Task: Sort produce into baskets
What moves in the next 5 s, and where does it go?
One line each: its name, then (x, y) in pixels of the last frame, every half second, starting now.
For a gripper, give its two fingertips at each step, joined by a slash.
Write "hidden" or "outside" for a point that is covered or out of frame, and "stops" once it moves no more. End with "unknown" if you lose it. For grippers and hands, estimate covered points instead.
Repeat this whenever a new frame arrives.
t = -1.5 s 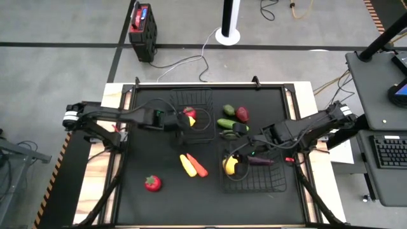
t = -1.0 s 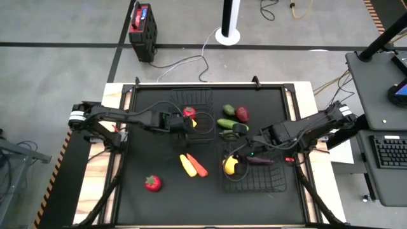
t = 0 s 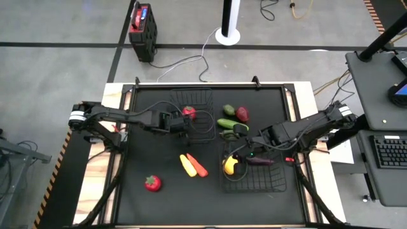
left gripper: (186, 115)/(186, 134) (179, 127)/(177, 145) (172, 139)/(167, 155) (167, 145)/(161, 161) (166, 144)/(160, 161) (165, 142)/(159, 158) (162, 136)/(158, 153) (160, 131)/(157, 147) (162, 125)/(162, 141) (165, 122)/(169, 135) (166, 122)/(170, 134)

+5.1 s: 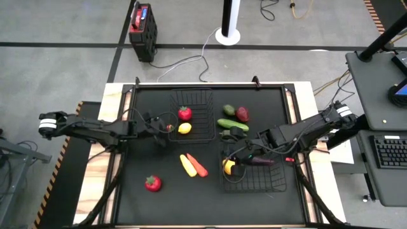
small red-green fruit: (170, 128) (170, 128) (170, 128) (170, 128) (170, 127) (169, 124) (163, 123) (165, 129) (176, 124) (196, 128) (192, 123)
left gripper: (166, 122)/(170, 134) (167, 123)/(171, 133) (168, 124)/(172, 132) (169, 125)/(172, 131) (169, 124)/(172, 130) (167, 121)/(170, 128) (162, 120)/(165, 127) (164, 125)/(166, 133) (176, 120)/(176, 128) (196, 124)/(195, 132) (194, 120)/(193, 128)

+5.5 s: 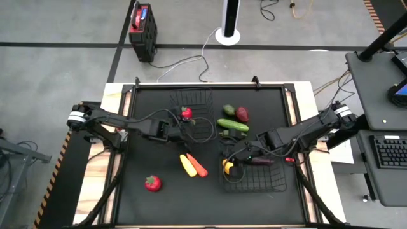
small red-green fruit: (192, 123) (197, 125) (202, 127) (205, 128) stops
left gripper: (195, 118)/(192, 132) (186, 137)/(183, 152) (178, 156)/(173, 172) (174, 168)/(169, 185) (174, 169)/(169, 186) (178, 160)/(172, 177) (182, 158)/(174, 173) (185, 159)/(176, 172) (189, 159)/(177, 170) (189, 160)/(181, 168) (186, 165)/(181, 172)
right gripper: (226, 158)/(232, 171) (226, 157)/(232, 171) (225, 157)/(231, 171) (226, 154)/(232, 169) (228, 124)/(235, 138) (235, 109)/(241, 122) (240, 121)/(242, 133) (244, 137)/(242, 149) (249, 154)/(242, 165) stops

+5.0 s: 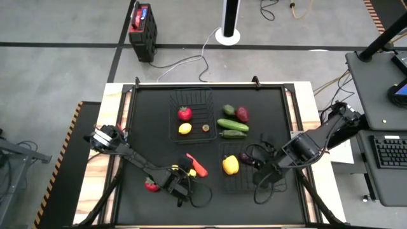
yellow corn cob: (184, 170) (189, 172) (188, 168) (188, 165) (191, 164) (193, 162) (198, 160) (221, 158) hidden hidden (259, 173)
left gripper: (186, 165)/(181, 172) (185, 166)/(182, 174) (186, 163)/(185, 171) (187, 160)/(188, 169) (191, 159)/(192, 168) (191, 155)/(193, 168) (190, 153)/(193, 170) stops
right gripper: (249, 153)/(242, 164) (231, 161)/(227, 173) (220, 162)/(218, 176) (208, 157)/(205, 175) (198, 155)/(196, 173) (195, 156)/(194, 169) (200, 156)/(200, 165) (228, 157)/(230, 165) (246, 165)/(250, 174) (250, 167)/(253, 177) (248, 162)/(253, 176)

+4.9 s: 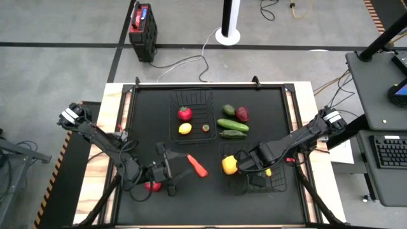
yellow corn cob: (259, 172) (259, 176) (259, 180) (258, 184) stops
left gripper: (188, 154)/(194, 170) (188, 153)/(194, 170) (187, 153)/(193, 169) (187, 152)/(192, 167) (186, 150)/(191, 165) stops
right gripper: (249, 165)/(254, 180) (242, 149)/(249, 160) (234, 132)/(245, 140) (229, 119)/(242, 123) (231, 117)/(245, 119) (233, 115)/(247, 115) (235, 114)/(249, 114) stops

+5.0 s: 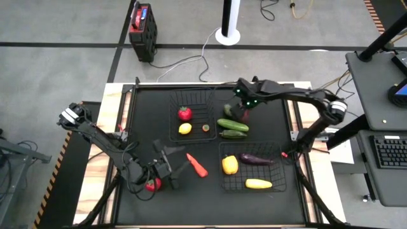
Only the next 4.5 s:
dark red pomegranate: (242, 113) (234, 106) (219, 123) (213, 135) (210, 142) stops
left gripper: (185, 148)/(190, 162) (190, 154)/(193, 172) (197, 151)/(197, 168) (201, 144)/(200, 160) (203, 139)/(203, 154) (206, 137)/(206, 152) (206, 136)/(206, 152) stops
right gripper: (236, 115)/(249, 111) (232, 100)/(236, 111) (221, 115)/(221, 131) (215, 126)/(216, 142) (212, 134)/(214, 150) stops

